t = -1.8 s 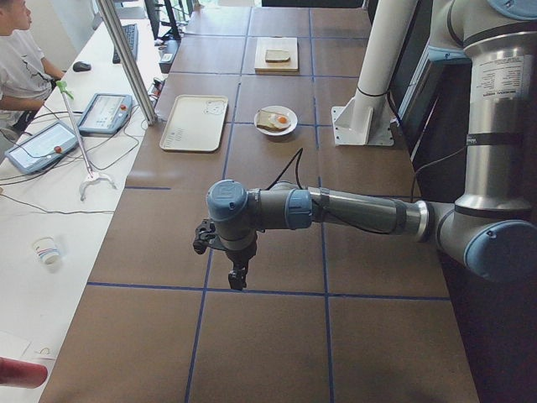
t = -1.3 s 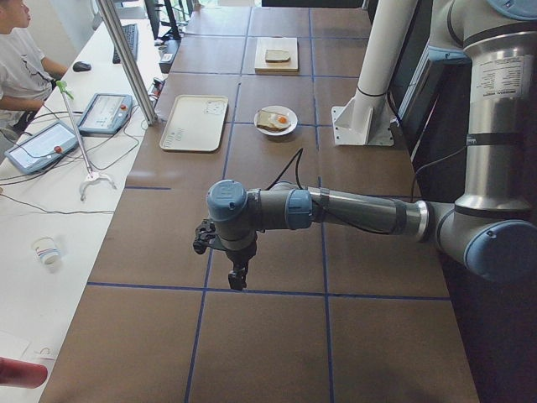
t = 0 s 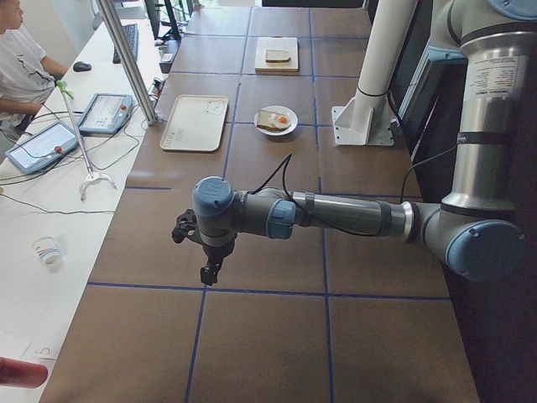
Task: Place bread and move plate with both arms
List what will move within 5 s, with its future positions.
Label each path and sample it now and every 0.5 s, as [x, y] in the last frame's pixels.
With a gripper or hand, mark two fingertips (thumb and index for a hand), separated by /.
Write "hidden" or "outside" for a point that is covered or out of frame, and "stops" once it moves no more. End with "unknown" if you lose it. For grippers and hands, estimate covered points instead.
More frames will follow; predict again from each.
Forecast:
human hand on the left: [41, 106]/[42, 112] [41, 105]/[42, 111] [41, 105]/[41, 111] [40, 104]/[39, 112] [39, 104]/[37, 112] [33, 106]/[30, 115] [22, 110]/[19, 119] stops
human hand on the right: outside outside outside outside [49, 63]/[54, 67] outside outside outside [61, 64]/[64, 67] stops
robot's right gripper: [266, 7]/[266, 1] [265, 21]/[266, 15] [267, 35]/[268, 31] [270, 47]/[271, 42] [274, 52]/[274, 47] [275, 54]/[276, 50] [275, 55]/[276, 51] stops

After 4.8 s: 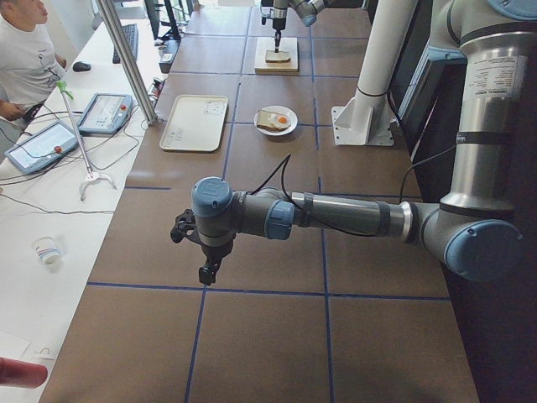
plain bread slice: [278, 55] [277, 53] [276, 51] [273, 65] [269, 83] [267, 99] [270, 107] [274, 115] stops
human hand on the left: [22, 108]/[21, 117] [21, 108]/[22, 116] [21, 107]/[22, 114] [25, 110]/[27, 117] [31, 115]/[32, 121] [35, 118]/[36, 123] [35, 118]/[37, 123] [35, 118]/[37, 123] [37, 114]/[39, 119] [39, 110]/[40, 116] [42, 105]/[44, 110]
human hand on the right: [61, 64]/[64, 67] [59, 65]/[62, 68] [56, 66]/[61, 69] [56, 68]/[60, 71] [57, 71]/[60, 75] [58, 72]/[61, 77] [61, 70]/[63, 74] [64, 68]/[65, 72] [63, 68]/[66, 72] [62, 68]/[66, 72] [49, 51]/[51, 51]
robot's left gripper: [213, 281]/[228, 254] [213, 280]/[227, 253] [213, 280]/[227, 253] [212, 280]/[227, 253] [212, 279]/[227, 252] [211, 278]/[226, 251] [212, 279]/[227, 252] [212, 279]/[227, 252] [212, 279]/[227, 252] [210, 276]/[226, 250] [206, 255]/[221, 231]
robot's right gripper: [277, 55]/[277, 55] [278, 52]/[278, 52] [276, 45]/[276, 45] [264, 49]/[265, 49] [263, 72]/[263, 72] [266, 93]/[266, 93] [271, 103]/[271, 103] [273, 107]/[273, 106] [273, 107]/[273, 106] [265, 99]/[265, 93] [256, 76]/[254, 67]

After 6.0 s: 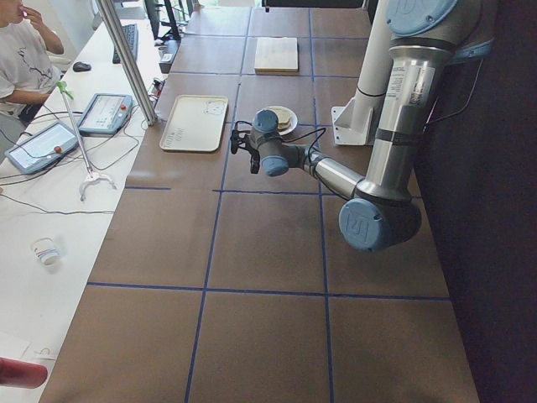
plain bread slice: [274, 116] [274, 116] [274, 116] [274, 116] [274, 115] [274, 114] [267, 110] [261, 106] [237, 91] [209, 92] [182, 107]
white round plate: [275, 121] [275, 121] [275, 121] [275, 121] [275, 120] [274, 119] [270, 115] [266, 110] [244, 95] [216, 96] [189, 112]
toast with fried egg: [273, 121] [273, 121] [273, 121] [273, 121] [272, 120] [272, 119] [266, 115] [261, 111] [237, 96] [209, 97] [182, 112]
black computer mouse: [81, 66] [81, 66] [81, 66] [81, 66] [95, 67] [109, 68] [112, 68] stops
human hand on the left: [49, 94]/[50, 99] [50, 92]/[51, 97] [57, 83]/[59, 89] [78, 60]/[83, 69] [93, 59]/[98, 69] [108, 61]/[113, 70] [110, 63]/[116, 70] stops
robot's left gripper: [253, 172]/[254, 152] [273, 146]/[270, 126] [277, 142]/[272, 123] [279, 140]/[273, 122] [280, 139]/[275, 125] [278, 135]/[276, 130] [278, 131]/[277, 130] [271, 124]/[271, 123] [246, 106]/[246, 105] [207, 108]/[207, 107] [191, 121]/[191, 120]

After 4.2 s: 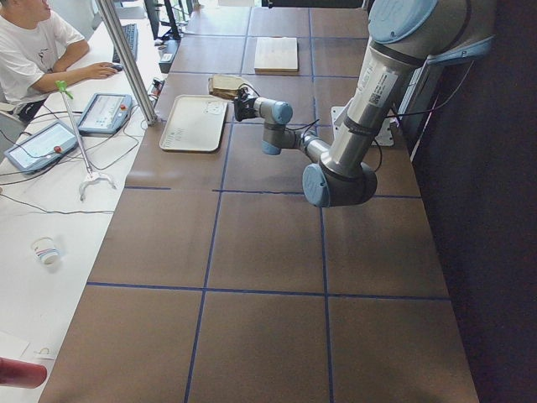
plain bread slice: [225, 83] [198, 98] [181, 109] [184, 110] [188, 111] stops
white round plate: [232, 87] [205, 103] [187, 114] [189, 116] [191, 118] stops
toast with fried egg: [225, 88] [198, 103] [181, 114] [184, 116] [187, 118] stops
human hand on the left: [112, 65]/[119, 70] [112, 65]/[119, 70] [110, 63]/[116, 69] [101, 59]/[108, 65] [92, 55]/[99, 61] [85, 53]/[91, 59] [79, 53]/[85, 57] [76, 50]/[83, 54] [74, 48]/[82, 51] [72, 45]/[80, 49] [76, 48]/[83, 52]
robot's left gripper: [230, 102]/[230, 101] [196, 114]/[196, 113] [192, 123]/[191, 122] [198, 125]/[196, 120] [206, 128]/[200, 111] [220, 134]/[218, 113] [220, 159]/[226, 142] [214, 197]/[227, 180] [228, 266]/[240, 241] [254, 303]/[263, 274] [259, 294]/[267, 265]

